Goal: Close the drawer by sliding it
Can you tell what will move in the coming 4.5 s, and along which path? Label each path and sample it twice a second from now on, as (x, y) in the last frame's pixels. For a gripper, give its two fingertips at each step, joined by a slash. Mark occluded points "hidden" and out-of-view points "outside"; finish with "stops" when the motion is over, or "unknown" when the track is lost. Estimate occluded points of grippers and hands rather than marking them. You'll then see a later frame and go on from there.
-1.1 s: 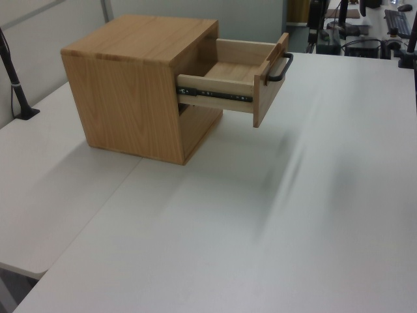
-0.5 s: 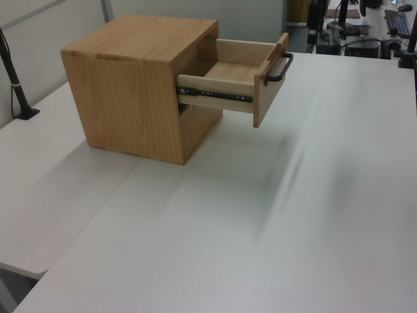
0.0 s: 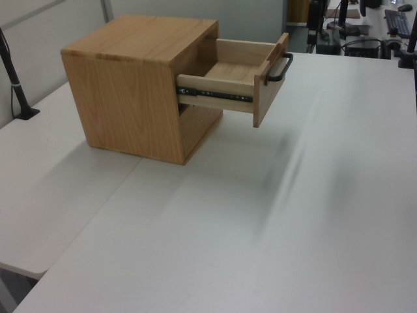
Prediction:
wooden drawer with black handle: (233, 78) (233, 78) (228, 78) (208, 75) (186, 72) (170, 70) (165, 69) stops
gripper: (318, 32)/(312, 44) (315, 54)/(314, 61) (286, 79)/(285, 79) (262, 69)/(261, 69) (241, 66)/(241, 66) (223, 60)/(222, 60) (218, 61)/(217, 60) (245, 50)/(231, 51) (316, 33)/(291, 43) (331, 33)/(320, 45)

